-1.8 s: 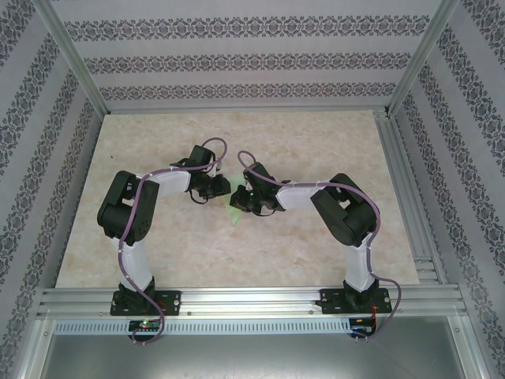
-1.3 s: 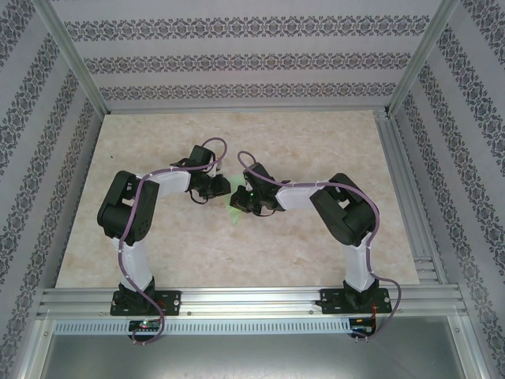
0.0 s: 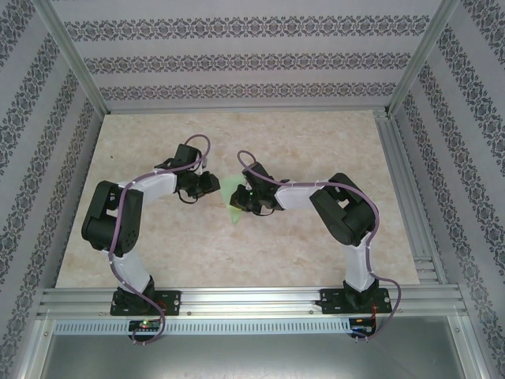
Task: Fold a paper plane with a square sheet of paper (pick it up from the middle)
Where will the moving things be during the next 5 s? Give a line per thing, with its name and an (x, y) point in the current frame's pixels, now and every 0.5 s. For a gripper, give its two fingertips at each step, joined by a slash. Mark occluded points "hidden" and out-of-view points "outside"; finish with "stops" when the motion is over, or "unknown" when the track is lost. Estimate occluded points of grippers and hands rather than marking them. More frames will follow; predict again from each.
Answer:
robot's left gripper: (213, 191)/(218, 188) (228, 200)/(230, 199) stops
robot's right gripper: (231, 204)/(233, 205) (233, 205)/(233, 205) (233, 205)/(233, 205) (235, 197)/(238, 198) (247, 194)/(254, 196) (244, 196)/(248, 197) (243, 200)/(248, 201) (240, 203)/(246, 204) stops

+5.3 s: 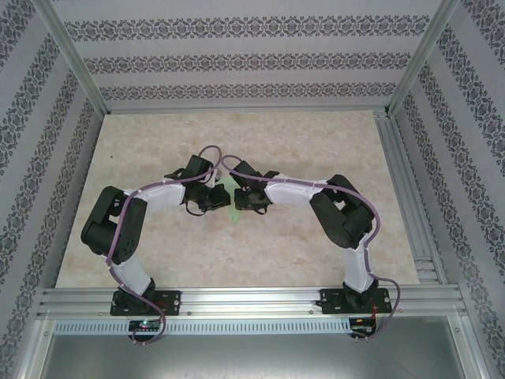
robot's right gripper: (241, 205)/(247, 205) (241, 205)/(247, 205) (241, 205)/(247, 205) (241, 203)/(251, 205) (232, 208)/(235, 208) (232, 221)/(233, 221) (230, 222)/(232, 223) (231, 225)/(233, 225) (232, 218)/(233, 218) (234, 218)/(236, 218) (238, 212)/(239, 212)

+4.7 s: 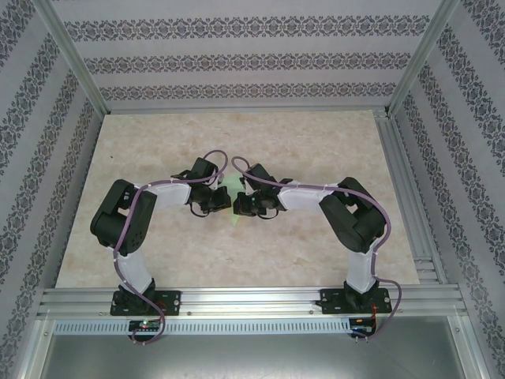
robot's right gripper: (235, 212)/(236, 212) (238, 211)/(239, 211) (243, 204)/(244, 205) (242, 197)/(243, 197) (245, 197)/(246, 197) (246, 193)/(247, 194) (246, 191)/(247, 192) (245, 193)/(246, 194) (253, 200)/(256, 200) (241, 199)/(243, 199) (241, 202)/(242, 203)

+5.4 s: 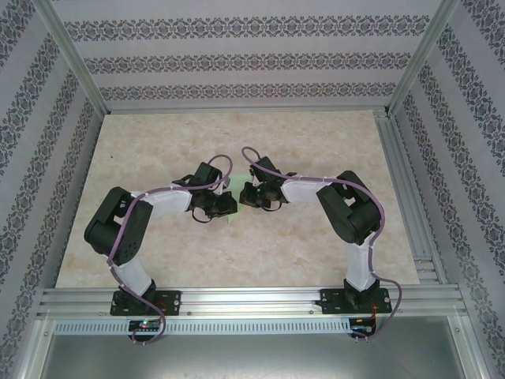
robot's left gripper: (235, 212)/(237, 211) (233, 218)/(235, 217) (233, 224)/(234, 224) (234, 229)/(236, 229) (234, 234)/(235, 234) (232, 232)/(233, 232) (233, 228)/(234, 228) (233, 228)/(234, 228) (233, 228)/(235, 227) (234, 221)/(235, 221) (234, 222)/(235, 222)
robot's right gripper: (241, 202)/(242, 203) (241, 202)/(242, 203) (241, 204)/(242, 204) (241, 205)/(242, 205) (241, 205)/(242, 206) (241, 205)/(242, 205) (240, 204)/(241, 204) (238, 201)/(239, 201) (237, 211)/(238, 211) stops

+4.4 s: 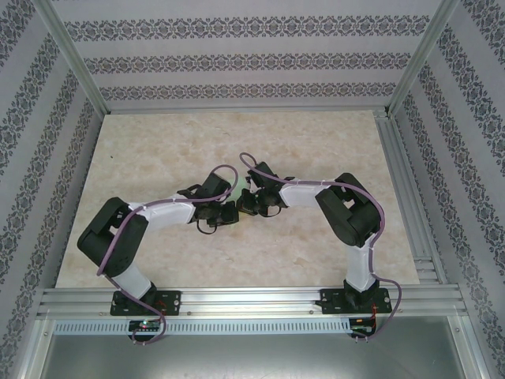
light green folded paper: (234, 198) (235, 198) (235, 199) (236, 199) (236, 199) (235, 199) (234, 199) (234, 197) (238, 195) (244, 197) (250, 198)
robot's left gripper: (234, 220)/(236, 219) (234, 222)/(235, 222) (234, 222)/(234, 222) (234, 223)/(235, 223) (230, 222)/(236, 221) (224, 213)/(230, 212) (220, 212)/(226, 210) (217, 214)/(223, 213) (208, 205)/(225, 202) (202, 190)/(227, 187) (210, 195)/(232, 195)
robot's right gripper: (237, 211)/(238, 211) (238, 212)/(238, 212) (240, 210)/(240, 210) (248, 197)/(248, 197) (255, 185)/(262, 188) (244, 200)/(253, 203) (238, 200)/(245, 203) (235, 205)/(239, 207) (242, 190)/(242, 190) (253, 183)/(253, 183) (251, 195)/(257, 198)

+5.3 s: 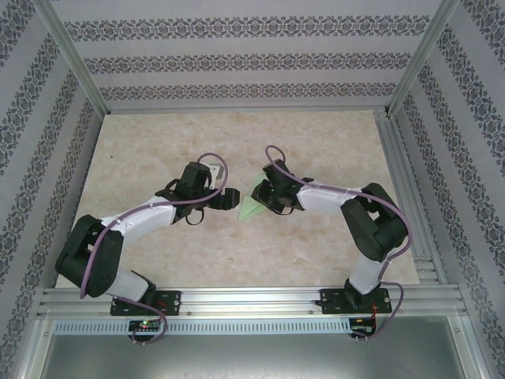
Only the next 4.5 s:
robot's left gripper: (216, 194)/(237, 197) (226, 197)/(248, 205) (241, 201)/(256, 213) (249, 202)/(259, 212) (251, 203)/(257, 209) (254, 203)/(258, 207) (256, 206)/(257, 208) (255, 207)/(255, 207) (251, 207)/(252, 207) (249, 206)/(249, 206)
robot's right gripper: (255, 197)/(261, 202) (261, 200)/(261, 200) (261, 197)/(261, 197) (261, 197)/(261, 197) (259, 195)/(260, 197) (259, 195)/(260, 196) (265, 181)/(273, 189) (267, 191)/(275, 196) (261, 194)/(269, 198) (255, 196)/(267, 201)

